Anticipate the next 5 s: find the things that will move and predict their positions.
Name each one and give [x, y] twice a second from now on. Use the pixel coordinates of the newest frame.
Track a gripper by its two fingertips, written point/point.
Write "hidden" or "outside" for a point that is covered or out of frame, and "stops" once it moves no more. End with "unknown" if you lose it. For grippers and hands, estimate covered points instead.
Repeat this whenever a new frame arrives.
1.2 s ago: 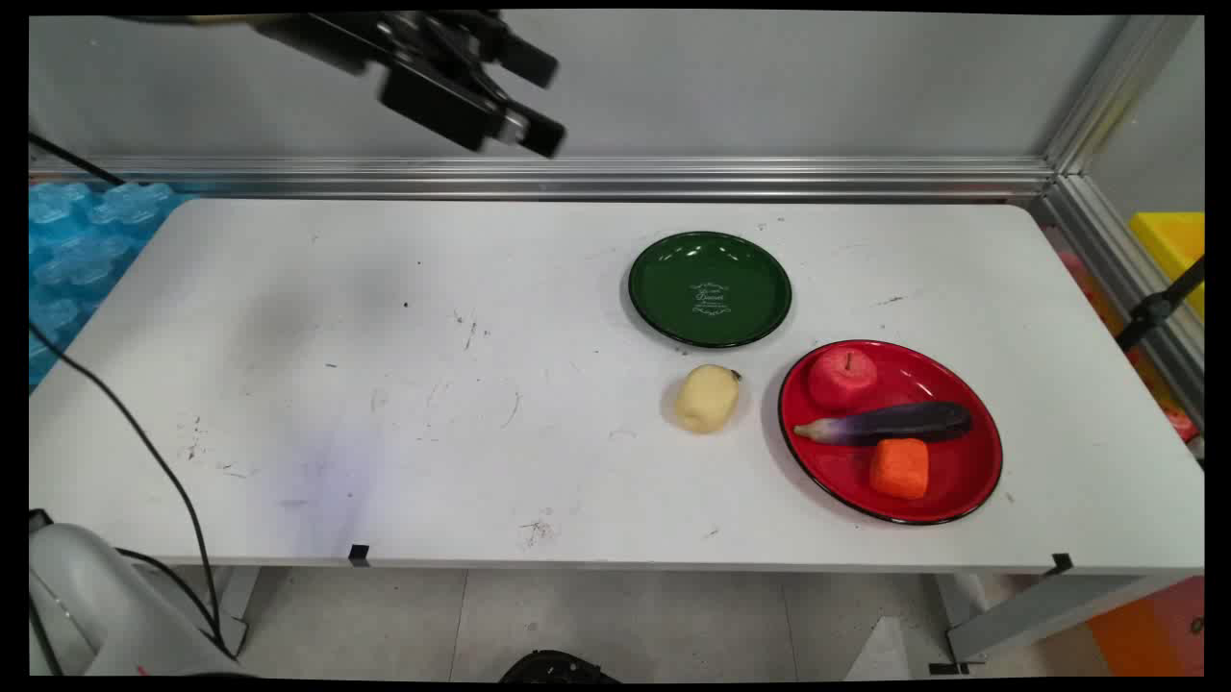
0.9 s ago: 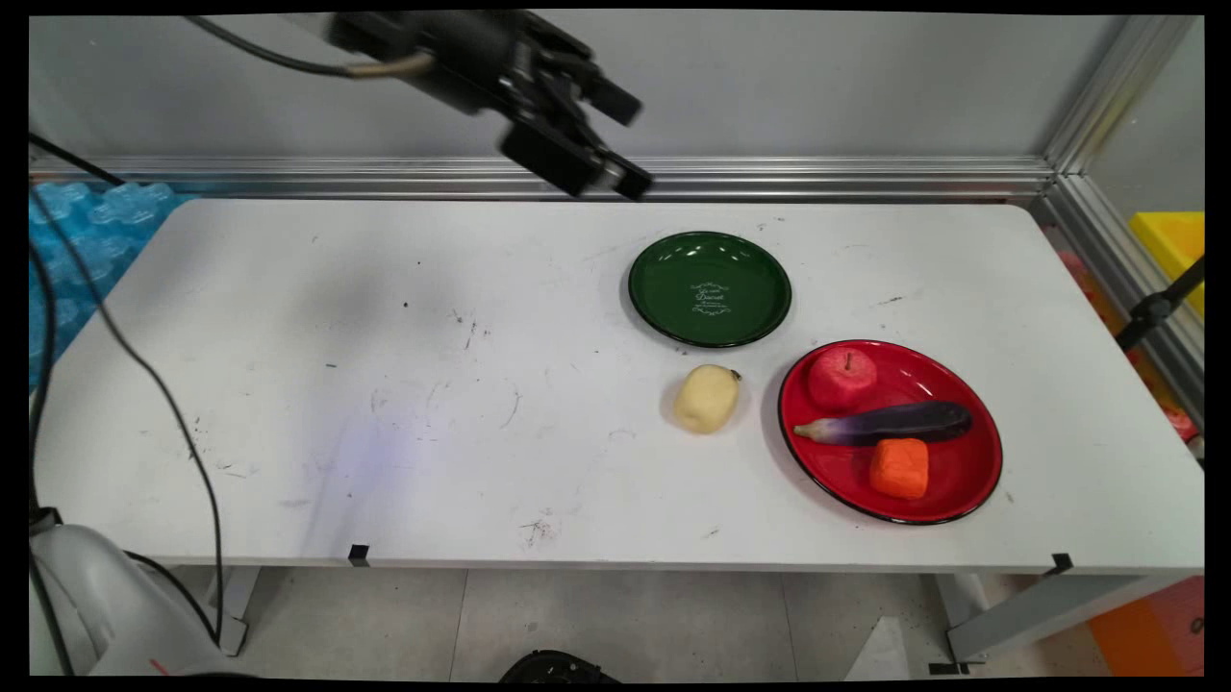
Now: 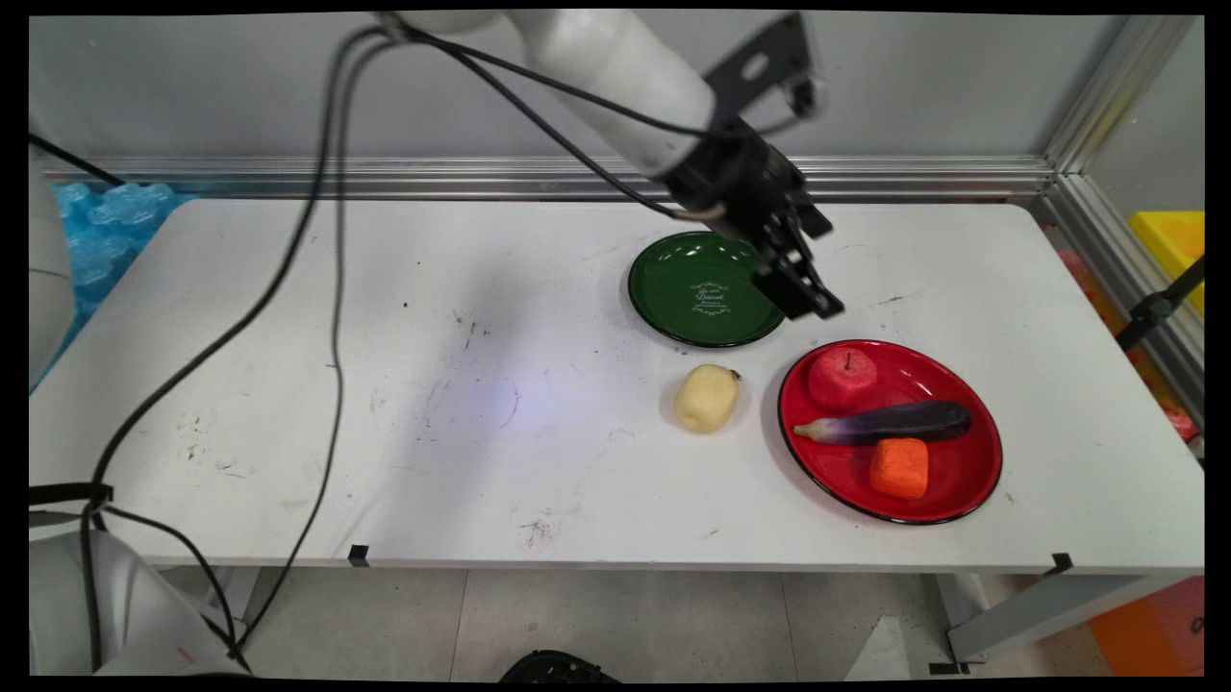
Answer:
purple eggplant: [891, 423] [891, 423] [891, 423] [891, 423] [891, 424] [888, 426] [891, 416] [895, 384] [848, 344] [736, 315] [640, 316]
black robot gripper: [837, 309]/[825, 229] [885, 370]/[877, 291] [909, 405]/[901, 327] [918, 430]/[911, 353] [925, 442]/[916, 369] [923, 439]/[916, 391] [924, 424]/[921, 395] [932, 391]/[928, 364] [889, 349]/[886, 322] [773, 318]/[772, 290] [668, 321]/[671, 292]

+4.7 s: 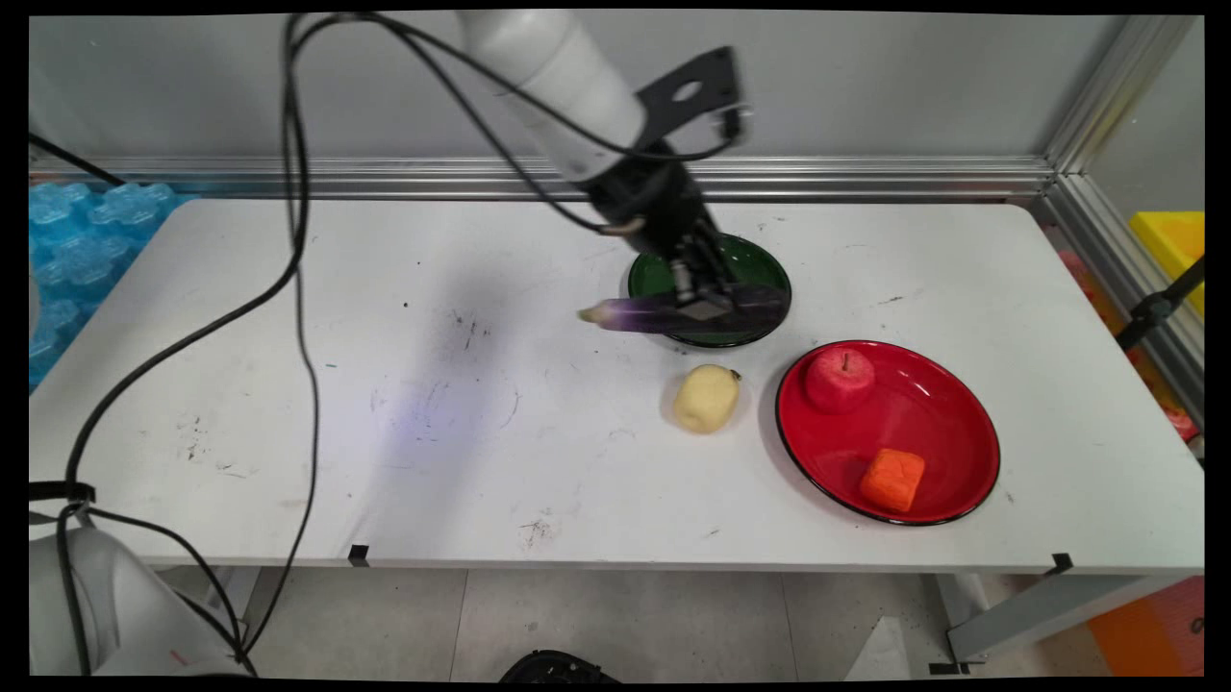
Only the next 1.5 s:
purple eggplant: [692, 311] [613, 319] [585, 342] [590, 364]
black robot gripper: [727, 315]/[727, 286] [639, 324]/[642, 295] [608, 348]/[614, 321] [611, 373]/[617, 344]

